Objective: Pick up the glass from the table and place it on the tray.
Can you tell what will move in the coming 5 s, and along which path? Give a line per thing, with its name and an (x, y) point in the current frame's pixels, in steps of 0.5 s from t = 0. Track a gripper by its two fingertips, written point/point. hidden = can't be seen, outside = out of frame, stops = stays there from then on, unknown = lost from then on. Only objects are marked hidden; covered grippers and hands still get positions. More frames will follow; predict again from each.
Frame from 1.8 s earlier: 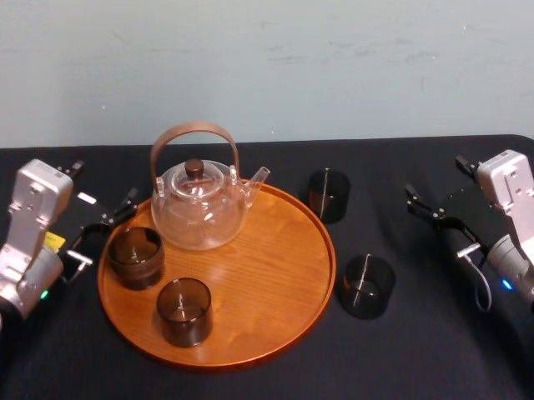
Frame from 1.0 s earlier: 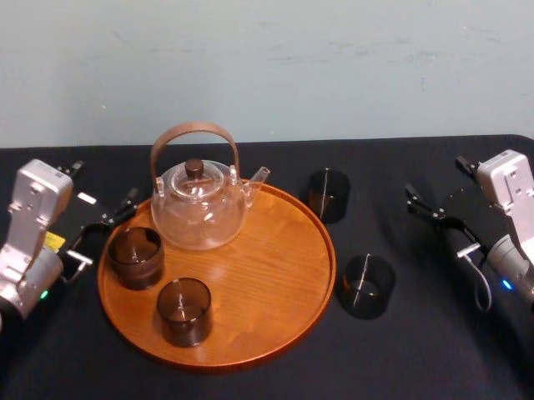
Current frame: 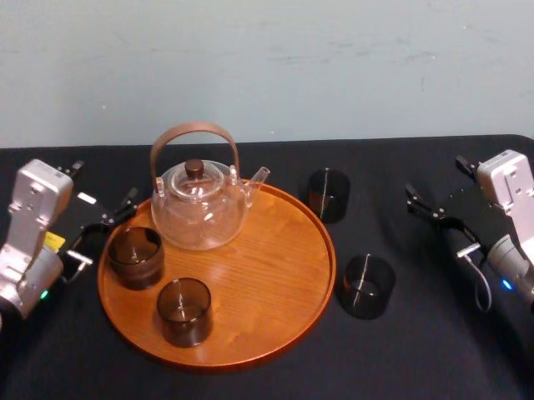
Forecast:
robot's right gripper: (411, 183)/(458, 159) (411, 196)/(456, 169) (417, 231)/(460, 200) (410, 275)/(447, 240) (395, 303)/(428, 265) (380, 315)/(412, 278) (372, 311)/(404, 276) (361, 306)/(393, 273) (356, 294)/(388, 263) (348, 290)/(380, 258) (349, 288)/(378, 259)

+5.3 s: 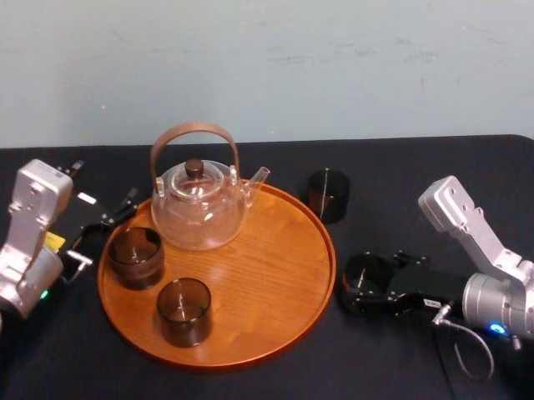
dark tinted glass: (365, 284) (369, 266) (368, 248) (347, 233) (309, 243) (286, 265) (277, 283) (271, 292) (270, 296) stops
robot's right gripper: (350, 288)/(378, 259) (351, 281)/(380, 253) (354, 251)/(383, 221) (328, 238)/(354, 204) (290, 251)/(313, 214) (269, 276)/(291, 237) (261, 293)/(282, 254) (255, 302)/(275, 263) (255, 306)/(274, 267) stops

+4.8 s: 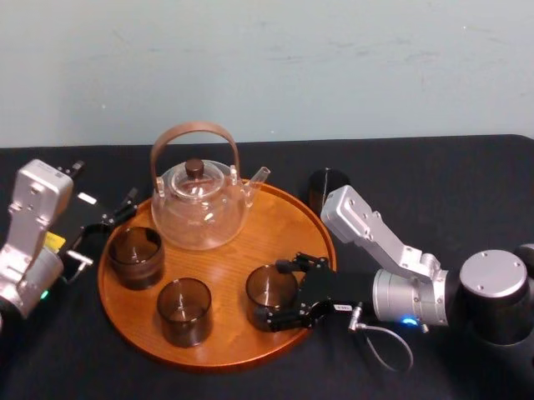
robot's right gripper: (255, 308)/(277, 265) (259, 306)/(280, 263) (287, 313)/(308, 270) (336, 303)/(359, 262) (375, 265)/(405, 233) (379, 224)/(414, 201) (364, 210)/(399, 190) (352, 197)/(387, 178) (340, 194)/(374, 174) (331, 195)/(364, 175) (322, 193)/(355, 172)

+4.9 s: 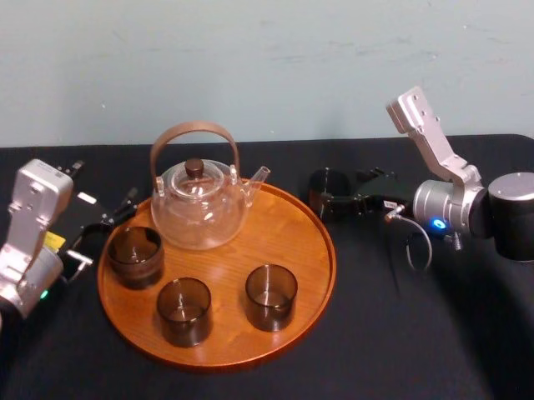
dark tinted glass: (329, 196) (329, 196) (329, 196) (329, 196) (329, 196) (330, 193) (328, 187) (315, 185) (297, 204) (290, 215) (286, 222)
robot's right gripper: (324, 194)/(357, 173) (317, 190)/(350, 170) (314, 191)/(347, 171) (313, 194)/(346, 174) (315, 192)/(344, 174) (315, 192)/(344, 174) (318, 182)/(347, 162) (304, 182)/(331, 156) (285, 208)/(309, 179) (278, 218)/(302, 188) (274, 226)/(298, 197)

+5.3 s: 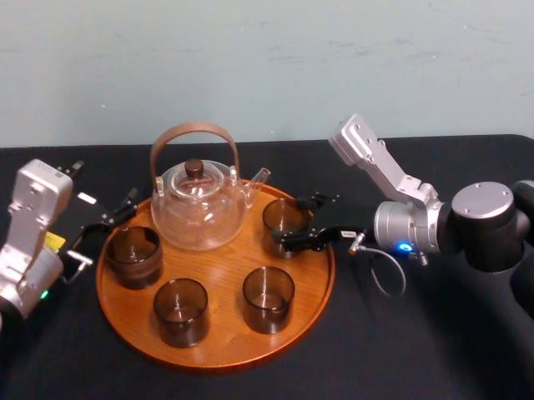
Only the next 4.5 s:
robot's right gripper: (273, 231)/(297, 202) (275, 232)/(299, 204) (274, 234)/(301, 203) (274, 234)/(300, 203) (296, 240)/(321, 207) (333, 234)/(359, 199) (367, 190)/(404, 162) (384, 188)/(427, 166) (385, 197)/(428, 176) (385, 196)/(428, 175)

